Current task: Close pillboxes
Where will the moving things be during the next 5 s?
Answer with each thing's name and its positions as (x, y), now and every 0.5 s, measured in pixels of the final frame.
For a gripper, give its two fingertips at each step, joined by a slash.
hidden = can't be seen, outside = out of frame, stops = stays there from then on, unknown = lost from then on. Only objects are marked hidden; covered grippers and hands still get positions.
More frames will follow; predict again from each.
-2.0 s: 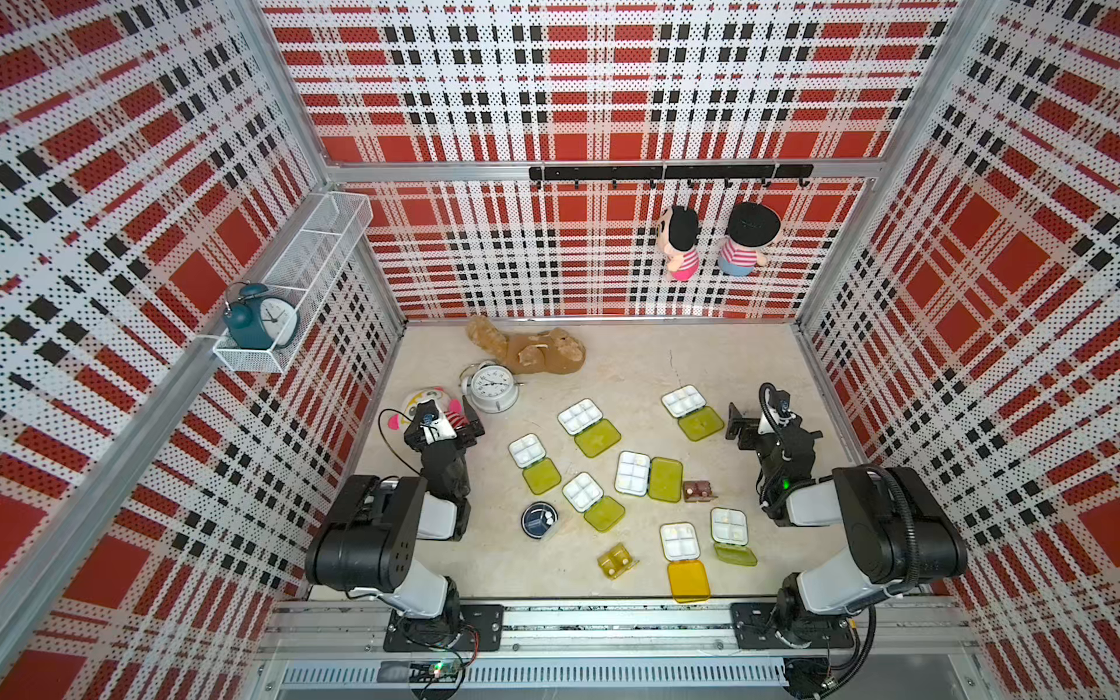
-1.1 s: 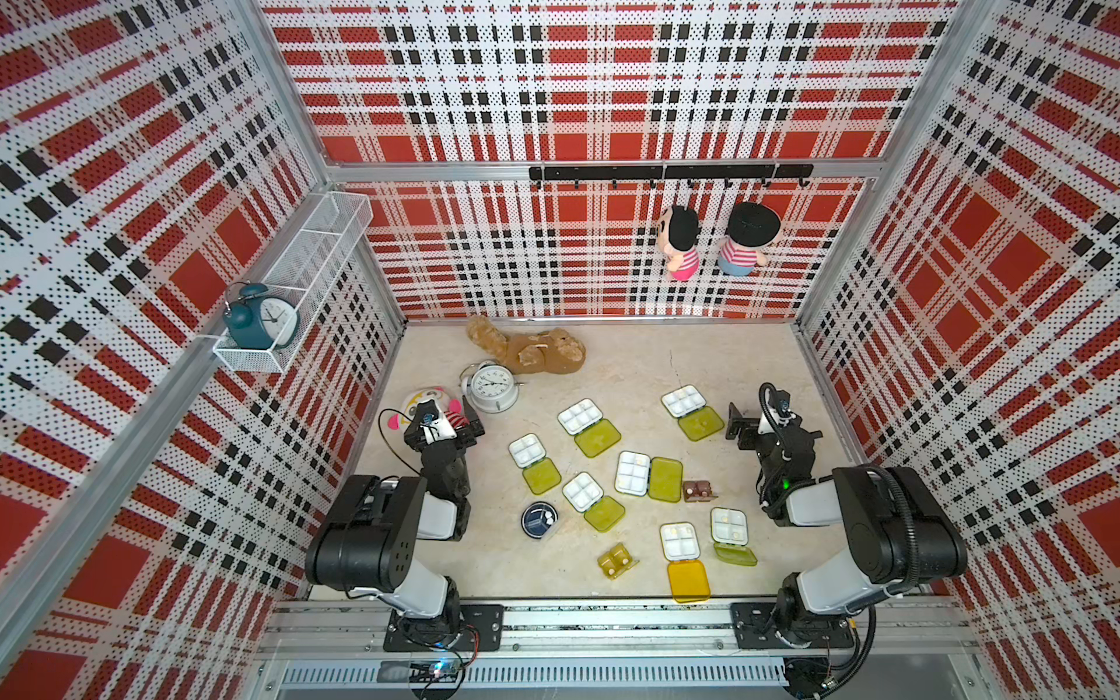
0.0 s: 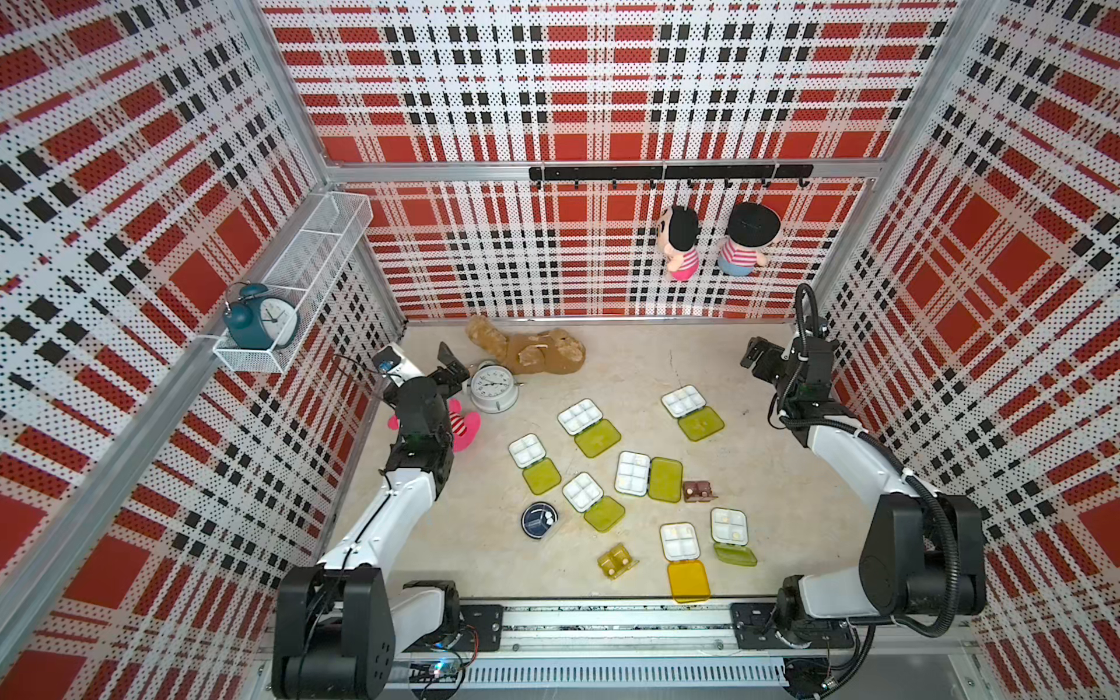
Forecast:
robot's left gripper: (402, 372)/(442, 346) (449, 370)/(485, 346) (525, 377)/(565, 368) (581, 410)/(620, 412) (640, 429)/(676, 432) (674, 439)/(703, 440) (692, 448)/(713, 446) (706, 452)/(714, 451) (704, 446)/(705, 446) (697, 453)/(698, 453) (693, 457)/(694, 457)
robot's right gripper: (754, 340)/(794, 358) (723, 362)/(758, 379) (677, 399)/(714, 417) (683, 440)/(723, 458) (711, 472)/(748, 492) (715, 491)/(752, 512) (716, 504)/(747, 522) (715, 506)/(741, 520) (711, 502)/(737, 515) (710, 493)/(735, 505) (709, 483)/(735, 495)

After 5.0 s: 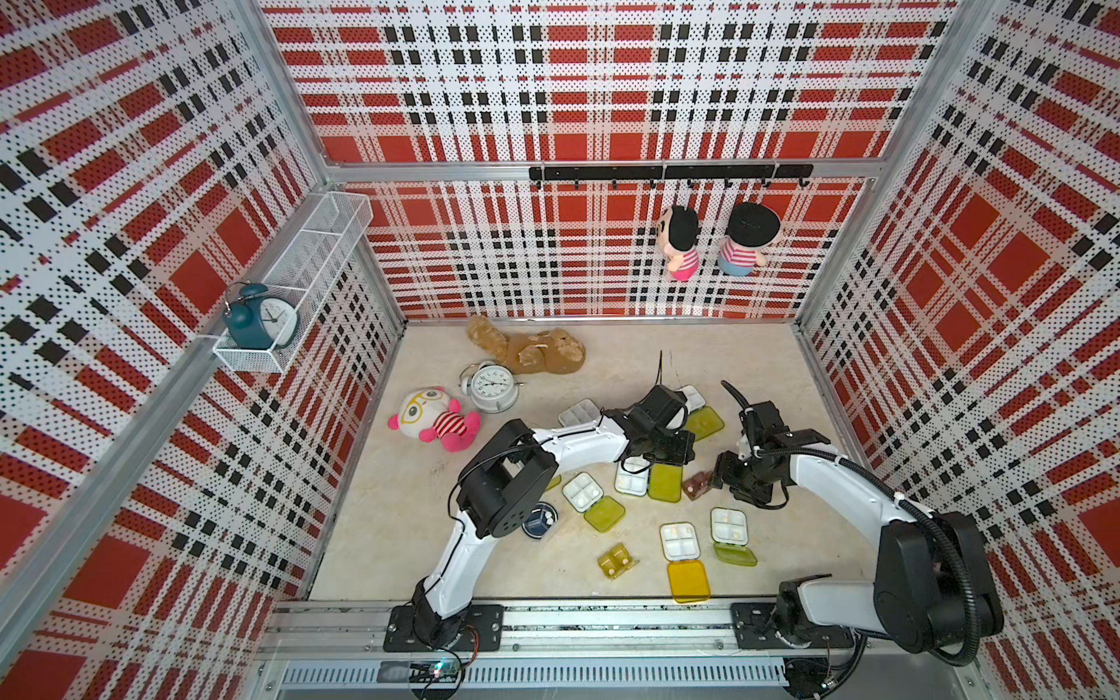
robot's left gripper: (693, 457)/(694, 457) (691, 457)/(692, 458) (684, 463)/(685, 463) (679, 461)/(680, 462) (676, 462)/(677, 462) (677, 460)/(678, 460) (683, 451)/(684, 452) (671, 462)/(672, 462) (664, 457)/(665, 458) stops
robot's right gripper: (709, 483)/(735, 495) (709, 477)/(735, 488) (706, 478)/(732, 489) (703, 476)/(728, 487) (703, 476)/(727, 487) (711, 464)/(740, 477) (702, 505)/(736, 517) (698, 499)/(733, 510) (696, 493)/(731, 503) (696, 480)/(729, 489) (694, 483)/(727, 492)

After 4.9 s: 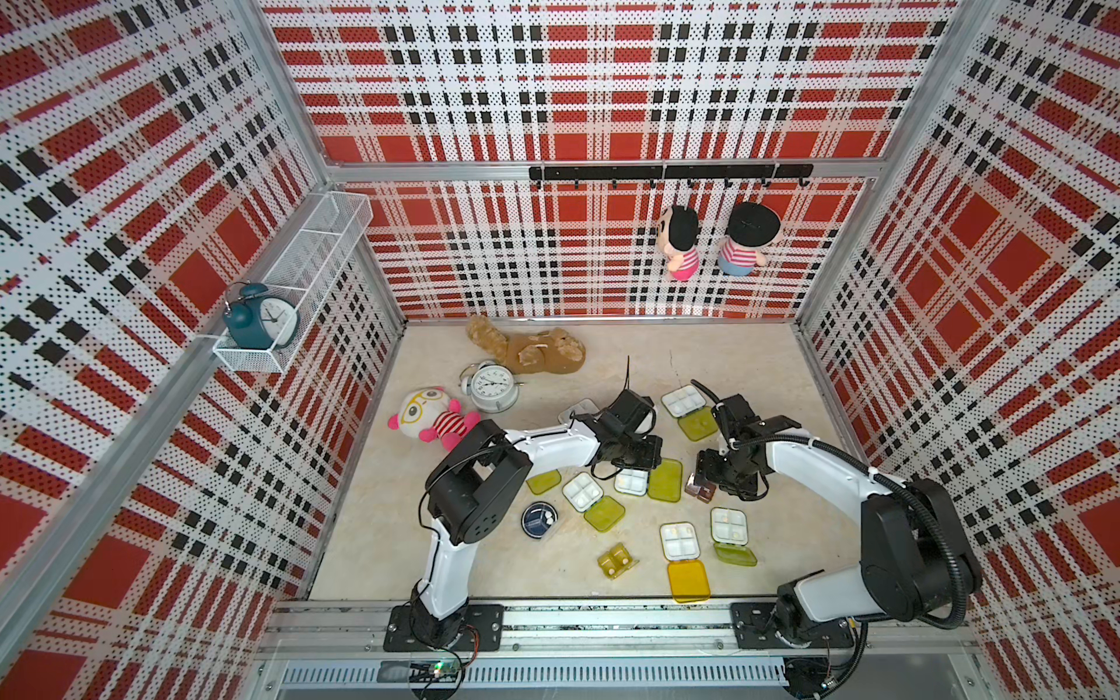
robot's left gripper: (659, 461)/(660, 461) (657, 460)/(658, 460) (658, 456)/(660, 456) (665, 444)/(668, 444) (663, 447)/(677, 448) (675, 450)/(692, 451) (669, 455)/(686, 456) (663, 452)/(680, 453) (654, 451)/(671, 452) (648, 451)/(665, 451) (644, 452)/(661, 453)
robot's right gripper: (695, 482)/(727, 491) (695, 485)/(727, 494) (696, 482)/(726, 492) (698, 461)/(730, 471) (704, 477)/(747, 496) (686, 538)/(732, 558) (680, 567)/(727, 587) (685, 537)/(731, 557) (687, 518)/(733, 534) stops

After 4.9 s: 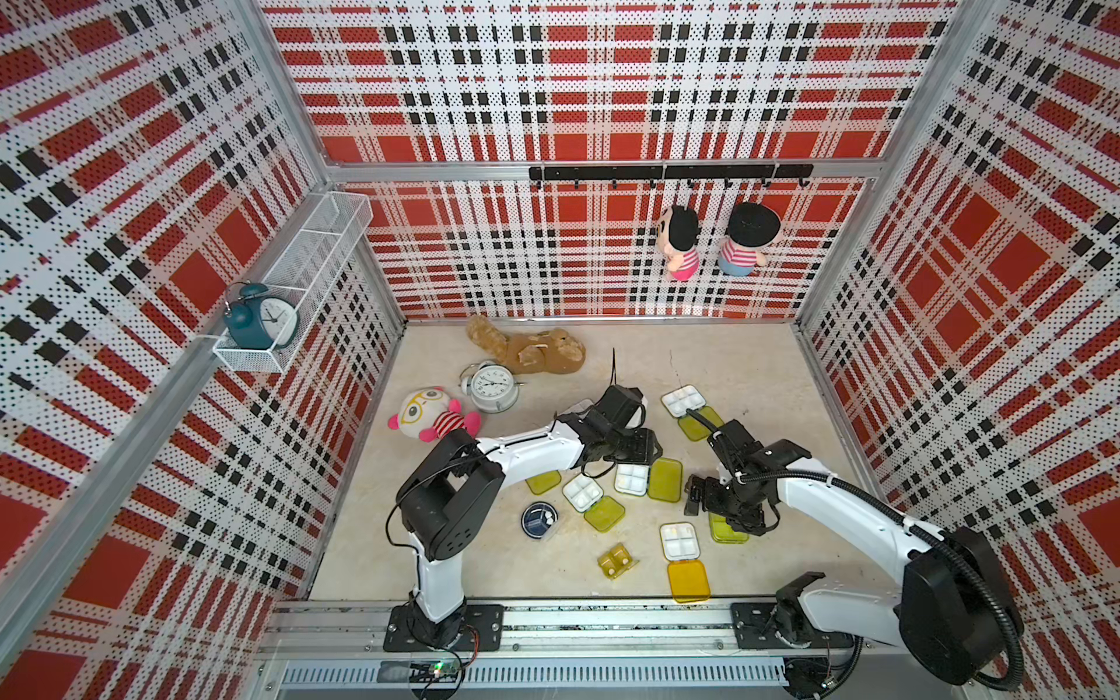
robot's left gripper: (645, 451)/(661, 452) (642, 454)/(660, 455) (642, 453)/(659, 454) (635, 453)/(653, 454) (637, 449)/(654, 449) (640, 444)/(657, 444) (646, 427)/(663, 427) (643, 372)/(657, 365) (651, 386)/(665, 376) stops
robot's right gripper: (687, 511)/(732, 527) (689, 515)/(735, 531) (690, 517)/(735, 534) (690, 515)/(736, 533) (689, 511)/(734, 526) (686, 503)/(730, 516) (687, 457)/(727, 476) (703, 416)/(725, 450) (709, 416)/(726, 452) (704, 406)/(722, 440) (697, 383)/(715, 412)

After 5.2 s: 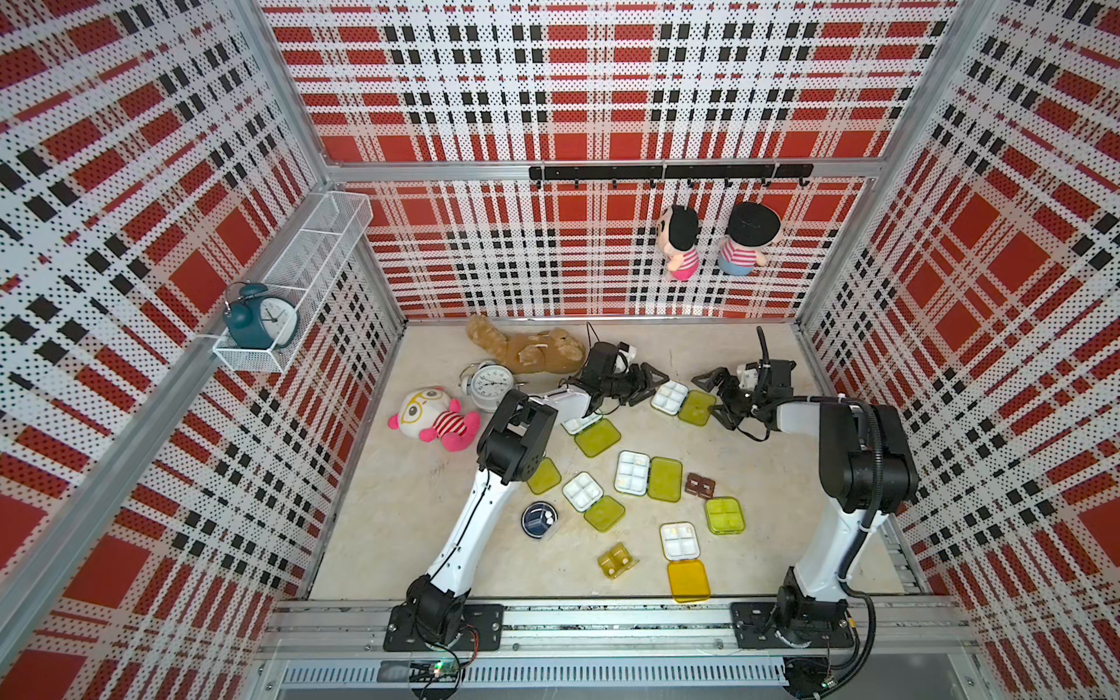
robot's left gripper: (657, 391)/(670, 379) (662, 394)/(675, 383) (665, 398)/(677, 387) (658, 395)/(670, 383) (652, 393)/(663, 381) (613, 354)/(625, 343) (582, 380)/(596, 368) stops
robot's right gripper: (695, 380)/(709, 408) (690, 379)/(702, 408) (684, 377)/(699, 406) (676, 373)/(691, 402) (677, 374)/(693, 400) (675, 369)/(684, 388) (672, 370)/(676, 379) (674, 377)/(676, 381) (676, 388)/(677, 389) (676, 392)/(676, 393) (673, 403)/(674, 404)

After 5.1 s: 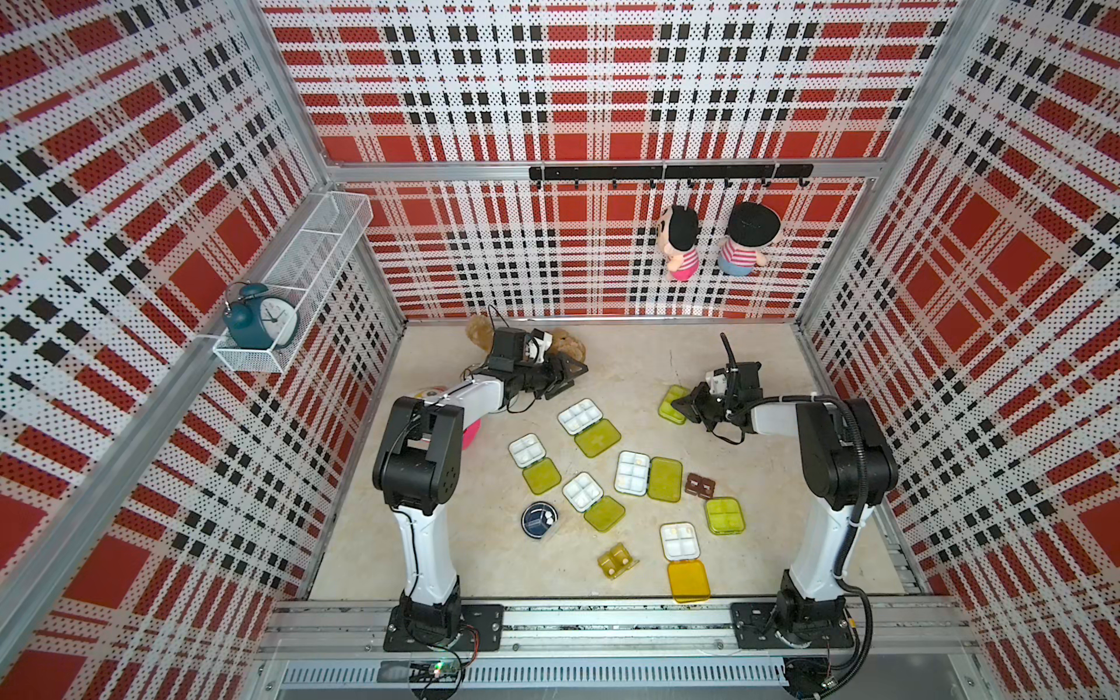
robot's left gripper: (575, 381)/(588, 369) (574, 383)/(587, 371) (580, 396)/(595, 385) (603, 432)/(625, 424) (593, 457)/(619, 445) (608, 443)/(634, 432) (616, 453)/(644, 445) (613, 460)/(641, 452) (611, 467)/(639, 460) (613, 471)/(641, 465) (620, 471)/(648, 465)
robot's right gripper: (672, 404)/(673, 405) (670, 410)/(670, 411) (657, 393)/(663, 400) (653, 407)/(667, 418) (654, 466)/(675, 477) (659, 484)/(684, 497) (662, 491)/(688, 503) (660, 492)/(687, 504) (654, 486)/(679, 499) (653, 484)/(678, 497) (656, 477)/(681, 489)

